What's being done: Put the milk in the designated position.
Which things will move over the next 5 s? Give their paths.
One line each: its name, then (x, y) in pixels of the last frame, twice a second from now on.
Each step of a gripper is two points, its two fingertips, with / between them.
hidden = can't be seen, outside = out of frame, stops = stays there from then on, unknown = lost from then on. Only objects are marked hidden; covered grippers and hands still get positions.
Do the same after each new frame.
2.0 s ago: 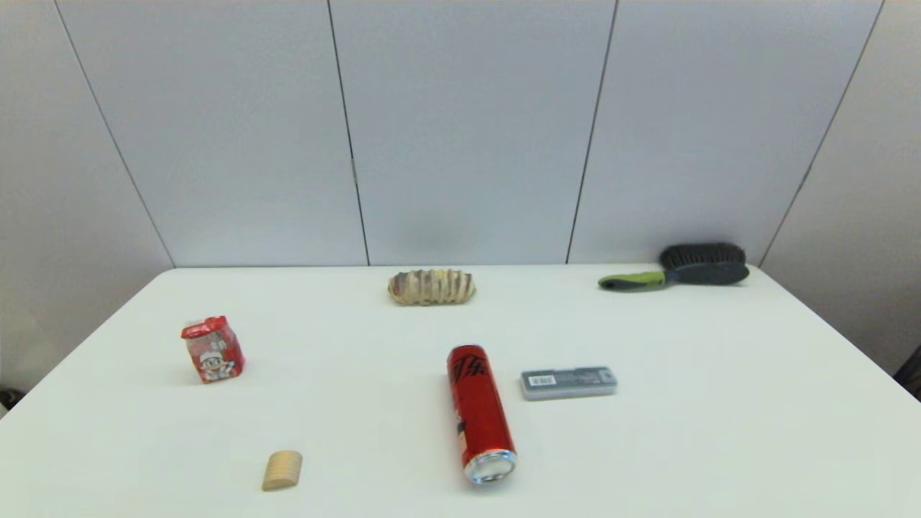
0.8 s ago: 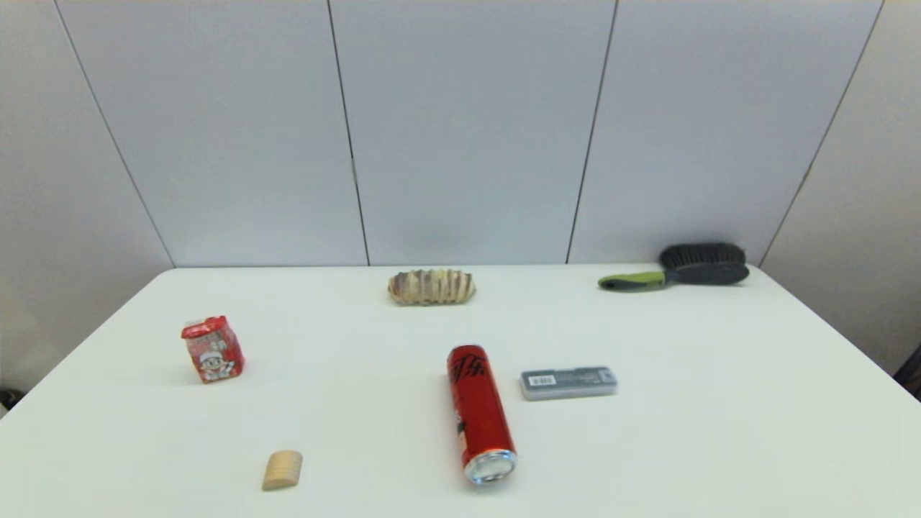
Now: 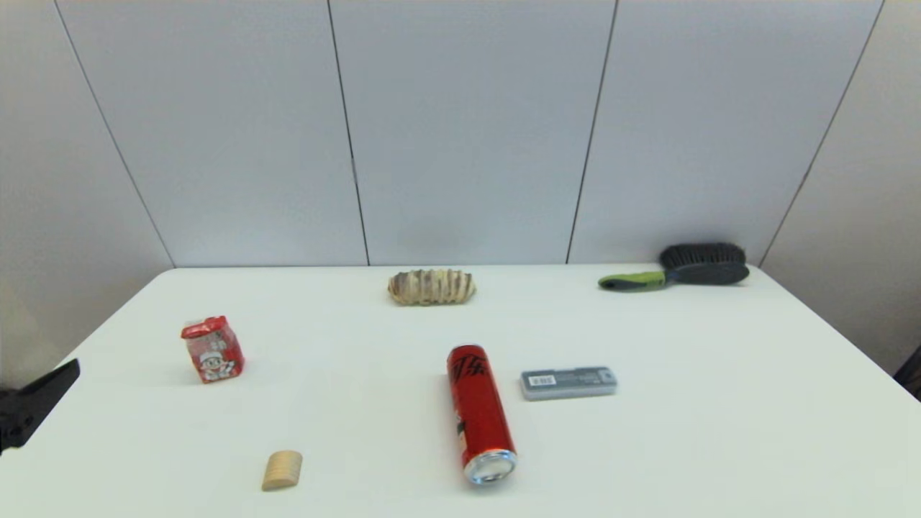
small red milk carton: (213, 350) (213, 350) (213, 350) (213, 350) (213, 350) (213, 350) (213, 350) (213, 350) (213, 349) (213, 342) (257, 314)
robot's left gripper: outside/(82, 358) (99, 266)/(171, 297) (147, 313)/(173, 368) (167, 341)/(174, 404) (171, 344)/(179, 396) (201, 340)/(209, 387) (207, 332)/(216, 375) (208, 324)/(218, 366) (219, 327)/(228, 369) (224, 335)/(228, 352) (223, 335)/(225, 343)

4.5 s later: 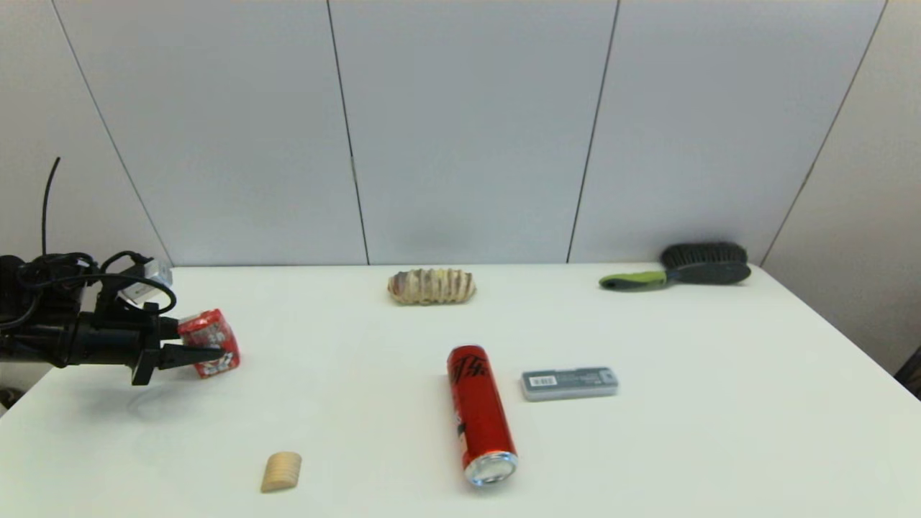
small red milk carton: (210, 344) (254, 316) (298, 287) (356, 259) (463, 253) (548, 258) (563, 291) (550, 306) (544, 314) stops
robot's left gripper: (224, 334)/(228, 352) (223, 336)/(225, 344) (266, 295)/(269, 303) (371, 251)/(375, 262) (487, 229)/(493, 241) (563, 247)/(571, 258) (574, 285)/(581, 297) (555, 300)/(562, 310) (551, 307)/(558, 318) (551, 311)/(558, 322) (546, 299)/(566, 331)

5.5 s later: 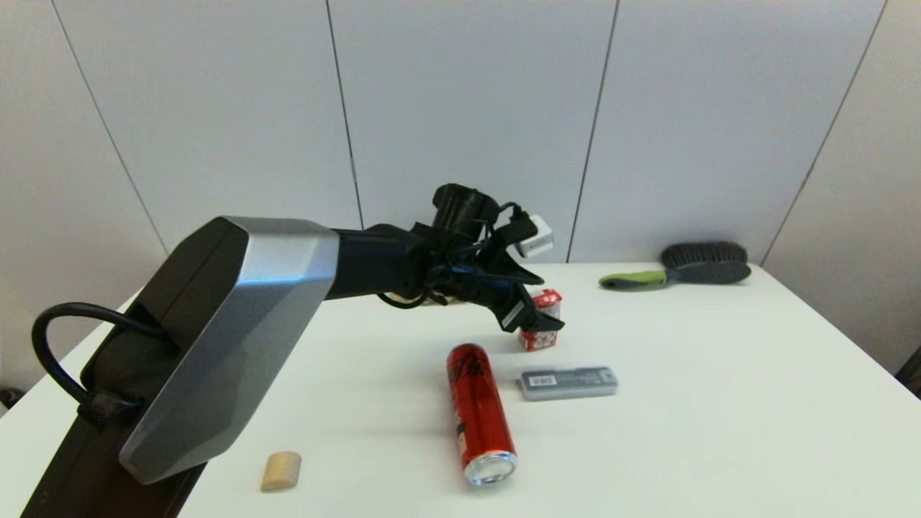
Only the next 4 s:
robot's left gripper: (538, 279)/(565, 321) (498, 231)/(532, 272) (334, 231)/(373, 270) (79, 253)/(170, 288) outside/(47, 440) outside/(35, 516) outside outside outside

